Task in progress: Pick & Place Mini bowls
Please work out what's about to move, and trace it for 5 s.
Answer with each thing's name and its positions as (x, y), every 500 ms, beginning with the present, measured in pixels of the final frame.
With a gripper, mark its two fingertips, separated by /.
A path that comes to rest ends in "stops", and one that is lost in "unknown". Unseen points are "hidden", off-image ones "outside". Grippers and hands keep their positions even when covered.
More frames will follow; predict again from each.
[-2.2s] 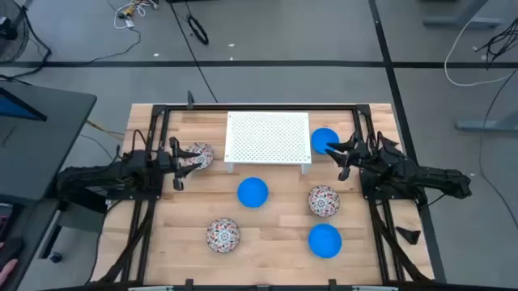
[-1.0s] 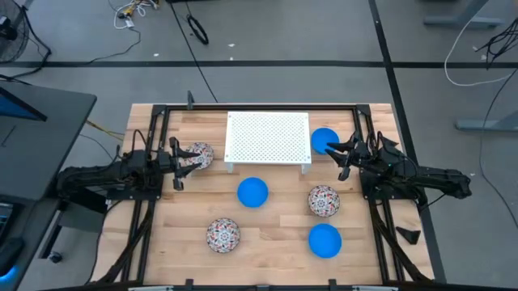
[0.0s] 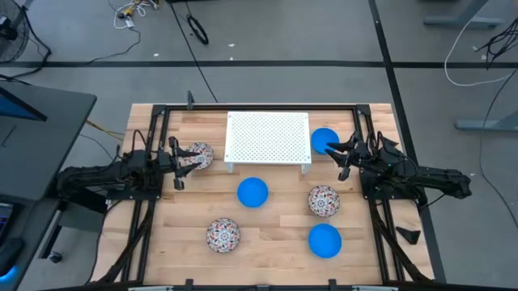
robot's left gripper: (201, 154)/(202, 163) (201, 154)/(202, 163) (196, 149)/(197, 158) (188, 148)/(189, 157) (189, 147)/(190, 156) (189, 148)/(190, 156) (188, 150)/(190, 158) (191, 152)/(192, 160) (194, 160)/(196, 168) (196, 161)/(197, 169) (195, 150)/(196, 158)

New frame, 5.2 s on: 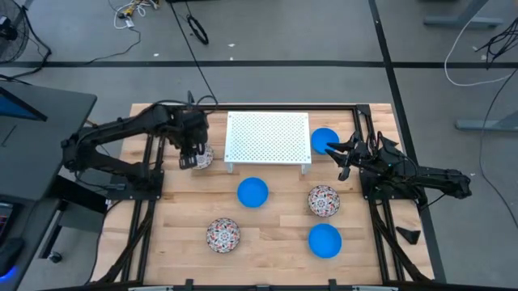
robot's left gripper: (193, 146)/(194, 154) (192, 144)/(193, 152) (193, 150)/(193, 158) (193, 158)/(193, 166) (196, 165)/(195, 173) (197, 167)/(197, 175) (198, 163)/(198, 171) (199, 169)/(199, 171) (199, 168)/(199, 169) (198, 166)/(198, 166) (197, 160)/(197, 160)

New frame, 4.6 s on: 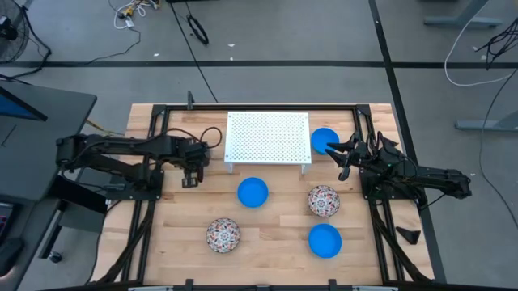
patterned mini bowl: (196, 151) (195, 146) (193, 137) (189, 129) (185, 125) (193, 125) (212, 126) (234, 126) (256, 126) (268, 136) (274, 147)
robot's left gripper: (198, 165)/(198, 166) (196, 159)/(196, 159) (191, 150)/(191, 151) (185, 143)/(185, 143) (181, 140)/(181, 141) (190, 140)/(190, 141) (199, 140)/(199, 141) (227, 137)/(227, 138) (246, 139)/(245, 140) (258, 147)/(258, 148) (264, 160)/(263, 161)
robot's right gripper: (324, 149)/(326, 144) (324, 149)/(326, 144) (324, 149)/(326, 144) (324, 149)/(326, 144) (324, 149)/(326, 144) (324, 149)/(326, 144) (324, 149)/(326, 144) (324, 149)/(326, 144) (328, 146)/(329, 142) (336, 139)/(337, 135) (333, 140)/(333, 136)

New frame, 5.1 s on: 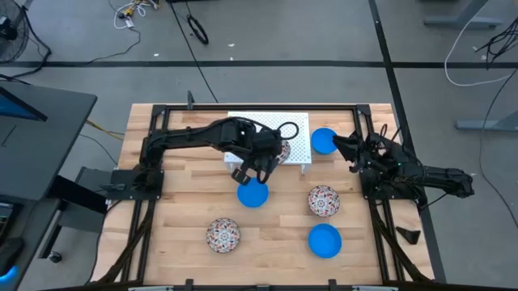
patterned mini bowl: (275, 150) (274, 150) (274, 152) (273, 156) (273, 159) (274, 162) (279, 162) (277, 157) (276, 152) (276, 154) (274, 157)
robot's left gripper: (263, 161)/(263, 162) (262, 163)/(261, 163) (260, 163)/(260, 164) (255, 169)/(255, 169) (256, 171)/(255, 171) (258, 170)/(257, 170) (263, 170)/(262, 170) (262, 168)/(261, 169) (263, 163)/(263, 163) (261, 163)/(260, 163) (258, 166)/(258, 166)
robot's right gripper: (332, 140)/(332, 136) (325, 131)/(327, 125) (305, 119)/(312, 113) (292, 122)/(300, 116) (286, 135)/(295, 130) (283, 142)/(291, 136) (285, 147)/(290, 140) (287, 146)/(292, 138) (287, 147)/(291, 139) (285, 142)/(287, 134) (281, 138)/(285, 131)

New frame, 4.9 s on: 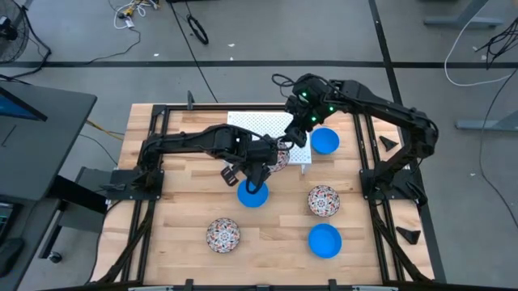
patterned mini bowl: (274, 156) (278, 163) (280, 167) (282, 168) (285, 163) (288, 156) (289, 150) (290, 144) (291, 136) (293, 126) (292, 119)
robot's left gripper: (258, 165)/(258, 165) (261, 169)/(261, 170) (262, 172)/(262, 172) (263, 175)/(263, 175) (268, 165)/(267, 165) (270, 161)/(270, 162) (272, 157)/(271, 158) (273, 148)/(271, 150) (274, 141)/(269, 147) (271, 132)/(269, 140) (267, 130)/(267, 139)
robot's right gripper: (282, 140)/(285, 132) (277, 143)/(281, 136) (277, 146)/(280, 138) (280, 152)/(280, 143) (286, 152)/(285, 144) (285, 149)/(286, 145) (284, 143)/(284, 142) (287, 133)/(287, 133) (288, 126)/(289, 126) (292, 117)/(293, 116) (294, 114)/(294, 114)

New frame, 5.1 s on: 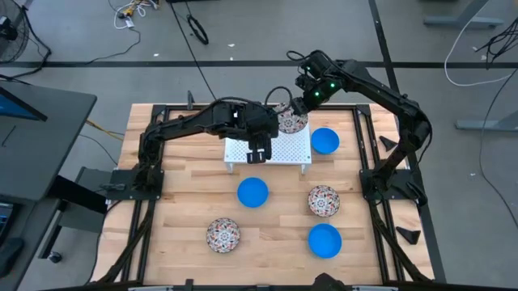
patterned mini bowl: (291, 118) (290, 124) (289, 127) stops
robot's left gripper: (264, 131)/(265, 139) (260, 137)/(260, 145) (260, 137)/(260, 145) (260, 137)/(260, 145) (260, 137)/(260, 145) (260, 139)/(260, 147) (258, 139)/(258, 148) (249, 148)/(251, 156) (246, 166)/(251, 172) (239, 192)/(244, 199) (226, 222)/(232, 229)
robot's right gripper: (294, 114)/(295, 114) (295, 121)/(296, 121) (294, 123)/(294, 123) (291, 125)/(296, 123) (288, 127)/(294, 125) (292, 115)/(298, 113) (299, 107)/(304, 104) (302, 115)/(305, 110) (299, 126)/(301, 120) (294, 127)/(295, 121) (292, 131)/(294, 125)

